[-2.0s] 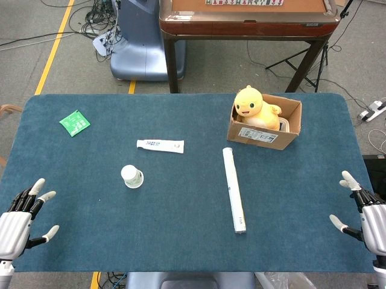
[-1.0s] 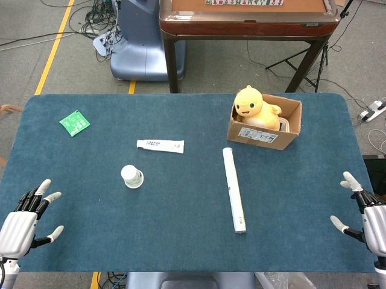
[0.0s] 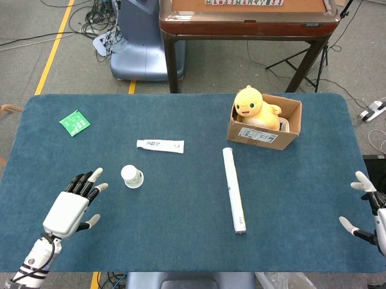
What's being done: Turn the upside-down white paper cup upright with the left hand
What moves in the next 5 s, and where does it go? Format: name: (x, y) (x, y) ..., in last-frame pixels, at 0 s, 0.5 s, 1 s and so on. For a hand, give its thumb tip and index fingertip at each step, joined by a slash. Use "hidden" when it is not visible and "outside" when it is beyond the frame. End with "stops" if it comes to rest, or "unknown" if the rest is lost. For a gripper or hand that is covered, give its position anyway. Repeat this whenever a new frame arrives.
white paper cup: (132, 176) (132, 176) (132, 176) (132, 176) (132, 176) (132, 176) (132, 177) (131, 178) (132, 182) stops
left robot hand: (99, 216)/(107, 185) (120, 207)/(132, 173) (131, 197)/(144, 165) (135, 192)/(148, 164) (136, 189)/(147, 165) (134, 188)/(144, 165) (131, 186)/(140, 164) (127, 187)/(136, 164) (128, 191)/(133, 169) (133, 192)/(133, 175) (131, 191)/(129, 174)
right robot hand: (340, 218)/(351, 184) (342, 218)/(353, 185) (341, 219)/(352, 186) (341, 220)/(351, 187) (341, 220)/(352, 188) (340, 221)/(350, 188) (338, 221)/(348, 188) (337, 221)/(346, 188) (337, 222)/(345, 189) stops

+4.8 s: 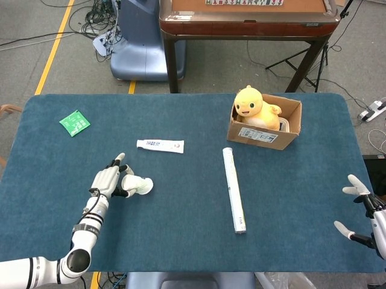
white paper cup: (137, 184) (129, 185) (124, 186) (121, 187) (121, 187) (121, 187) (121, 187) (121, 187) (122, 187) (125, 186) (124, 179)
left robot hand: (135, 190)/(133, 174) (125, 192)/(124, 175) (122, 194)/(124, 172) (121, 198)/(126, 169) (122, 200)/(130, 167) (124, 199)/(130, 167) (125, 198)/(129, 169) (125, 197)/(127, 172) (124, 195)/(125, 174) (125, 194)/(125, 176) (123, 187)/(122, 170)
right robot hand: (335, 222)/(343, 190) (335, 222)/(343, 190) (336, 221)/(345, 189) (339, 220)/(348, 188) (344, 220)/(354, 188) (345, 219)/(356, 187) (344, 219)/(355, 188) (342, 219)/(353, 188) stops

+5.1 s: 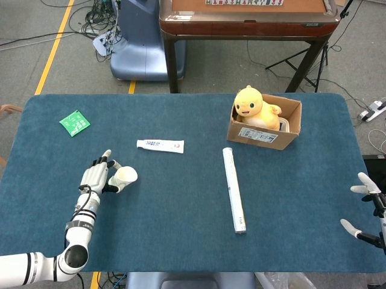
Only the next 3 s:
white paper cup: (123, 178) (121, 173) (118, 170) (115, 175) (112, 177) stops
left robot hand: (123, 186)/(121, 168) (121, 181)/(116, 164) (118, 178)/(113, 161) (115, 183)/(110, 164) (109, 181)/(101, 158) (95, 182)/(88, 156) (72, 195)/(68, 170)

